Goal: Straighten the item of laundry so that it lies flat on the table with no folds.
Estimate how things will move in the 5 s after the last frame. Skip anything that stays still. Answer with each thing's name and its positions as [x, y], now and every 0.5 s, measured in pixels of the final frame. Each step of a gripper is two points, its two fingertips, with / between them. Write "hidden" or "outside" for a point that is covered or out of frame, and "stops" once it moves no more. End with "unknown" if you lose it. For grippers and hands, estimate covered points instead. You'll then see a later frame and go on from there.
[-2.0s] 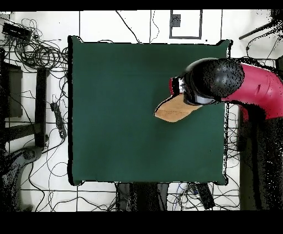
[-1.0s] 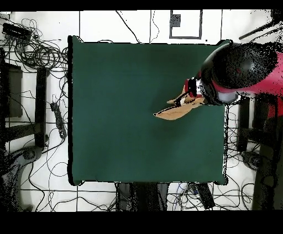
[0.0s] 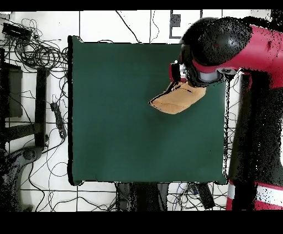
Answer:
tan towel: [178, 97] [175, 94] [172, 89] [171, 84] [170, 82] [168, 82] [162, 79] [159, 78] [160, 77] [159, 74] [157, 71]
gripper: [184, 80]/[184, 80] [168, 74]/[168, 74] [159, 65]/[159, 65] [156, 55]/[156, 55] [160, 54]/[160, 54] [156, 54]/[156, 54] [145, 55]/[145, 55] [145, 56]/[145, 56] [151, 56]/[151, 56] [157, 53]/[157, 53] [162, 54]/[162, 54]

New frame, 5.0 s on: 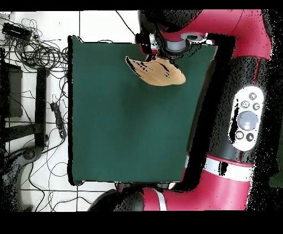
tan towel: [157, 71] [158, 72] [159, 73] [161, 77] [176, 95] [187, 104] [183, 103] [179, 99] [175, 92] [174, 92] [171, 91]
gripper: [162, 54]/[162, 54] [164, 54]/[164, 54] [167, 55]/[167, 55] [173, 66]/[173, 66] [198, 86]/[198, 86] [205, 94]/[205, 94] [201, 93]/[201, 93] [198, 89]/[198, 89] [196, 84]/[196, 84] [196, 82]/[196, 82] [189, 81]/[189, 81]

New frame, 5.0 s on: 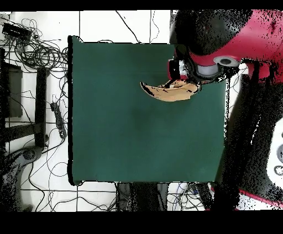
tan towel: [171, 91] [168, 89] [168, 89] [168, 90] [168, 92] [168, 92] [168, 92] [168, 93] [166, 107] [167, 112] [167, 112]
gripper: [189, 81]/[189, 81] [179, 77]/[179, 77] [172, 78]/[172, 78] [168, 85]/[168, 85] [168, 88]/[168, 88] [169, 87]/[169, 87] [170, 87]/[170, 87] [170, 87]/[170, 87] [166, 85]/[179, 85] [168, 84]/[181, 83] [167, 82]/[181, 81]

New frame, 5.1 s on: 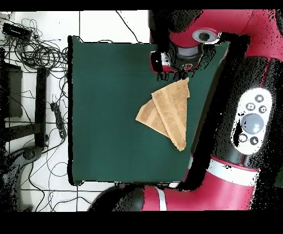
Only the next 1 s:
gripper: [167, 79]/[180, 78] [170, 73]/[183, 72] [183, 87]/[196, 86]

